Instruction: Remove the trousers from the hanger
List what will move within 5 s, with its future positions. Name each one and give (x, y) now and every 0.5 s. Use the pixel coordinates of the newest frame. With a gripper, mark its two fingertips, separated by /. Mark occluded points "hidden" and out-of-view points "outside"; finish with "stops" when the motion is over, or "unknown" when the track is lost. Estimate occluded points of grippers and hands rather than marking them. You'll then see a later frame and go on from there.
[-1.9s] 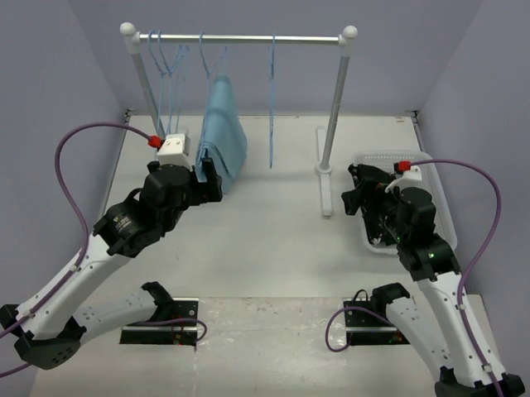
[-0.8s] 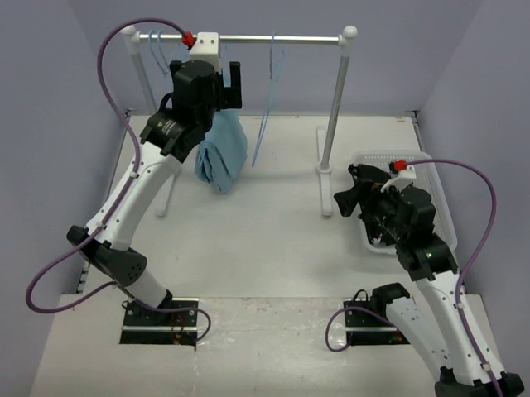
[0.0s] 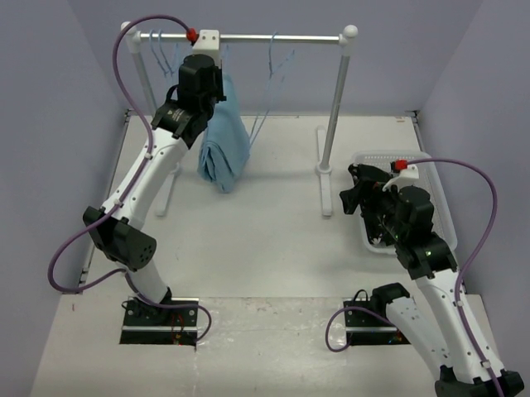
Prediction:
light blue trousers: (224, 138) (224, 133) (214, 136) (209, 174) (225, 197) (219, 194) (218, 190) (220, 186) (233, 179) (248, 146) (369, 132)
blue wire hanger: (213, 100) (211, 92) (197, 89) (197, 139) (206, 161) (205, 162) (200, 159) (202, 156) (208, 165) (217, 182) (213, 185)
robot's left gripper: (213, 81)/(213, 81) (217, 68)/(217, 68) (202, 58)/(202, 58) (197, 114)/(197, 114) (202, 140)/(202, 140) (202, 142)/(202, 142) (199, 140)/(199, 140) (200, 138)/(200, 138) (210, 150)/(210, 150) (217, 160)/(217, 160) (211, 167)/(211, 167)
robot's right gripper: (342, 192)/(370, 194) (342, 190)/(370, 192) (335, 191)/(361, 191) (305, 216)/(328, 200) (257, 248)/(275, 220) (223, 230)/(244, 201) (218, 212)/(224, 204) (219, 206)/(221, 202) (228, 167)/(231, 164) (259, 129)/(263, 126) (408, 61)/(414, 59)

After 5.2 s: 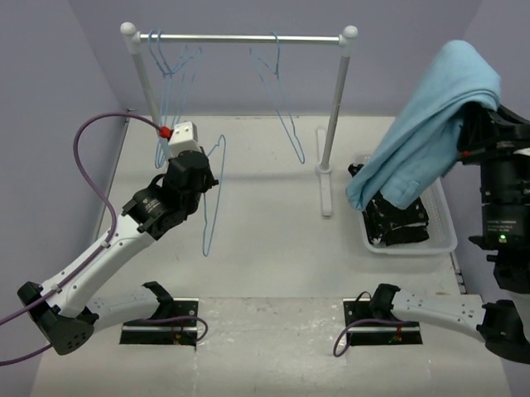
light blue trousers: (428, 126) (417, 191) (381, 193) (385, 189) (386, 190) (386, 192) (399, 194) (414, 200) (413, 199) (407, 197) (408, 196)
blue wire hanger: (211, 187) (210, 183) (209, 181) (208, 173) (210, 164) (212, 157) (211, 156) (211, 154) (214, 116) (221, 75) (224, 74)
white plastic basket: (403, 202) (403, 202) (403, 202) (405, 202) (407, 202) (409, 203) (411, 202) (420, 201) (419, 197) (413, 194) (412, 194)
black patterned garment: (390, 205) (390, 205) (390, 205) (393, 205) (395, 205) (397, 205) (399, 204) (407, 203) (406, 200) (401, 197) (401, 197)
robot's left gripper: (207, 165)/(207, 165) (207, 160)/(207, 160) (206, 159)/(206, 159) (207, 153)/(207, 153) (214, 140)/(214, 140) (215, 137)/(215, 137) (214, 136)/(214, 136) (211, 135)/(211, 135) (218, 106)/(218, 106) (225, 51)/(225, 51) (228, 42)/(228, 42)
robot's right gripper: (479, 90)/(486, 90) (470, 165)/(476, 167) (420, 164)/(424, 166) (396, 179)/(398, 181) (392, 174)/(415, 190) (351, 162)/(381, 170) (381, 173)/(382, 173) (416, 202)/(417, 202) (396, 176)/(426, 189) (387, 157)/(419, 167) (387, 160)/(419, 169)

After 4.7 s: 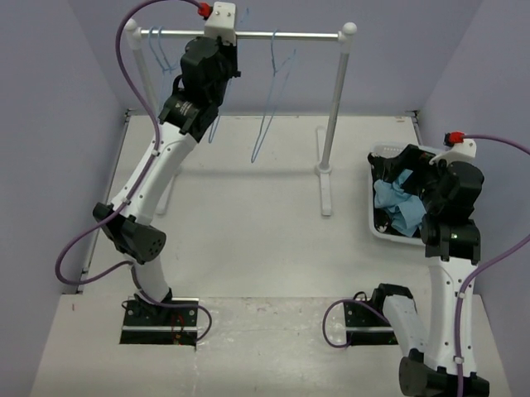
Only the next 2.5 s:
blue wire hanger: (226, 66) (222, 81) (217, 101) (236, 178) (228, 196) (227, 197)
robot's left gripper: (229, 46)/(229, 46) (227, 61)/(227, 61) (214, 69)/(219, 70) (162, 73)/(203, 72) (180, 108)/(216, 110) (198, 139)/(231, 139)
robot's right gripper: (388, 160)/(419, 169) (388, 160)/(420, 169) (389, 161)/(422, 170) (386, 167)/(419, 173) (381, 170)/(412, 176) (378, 173)/(406, 182)

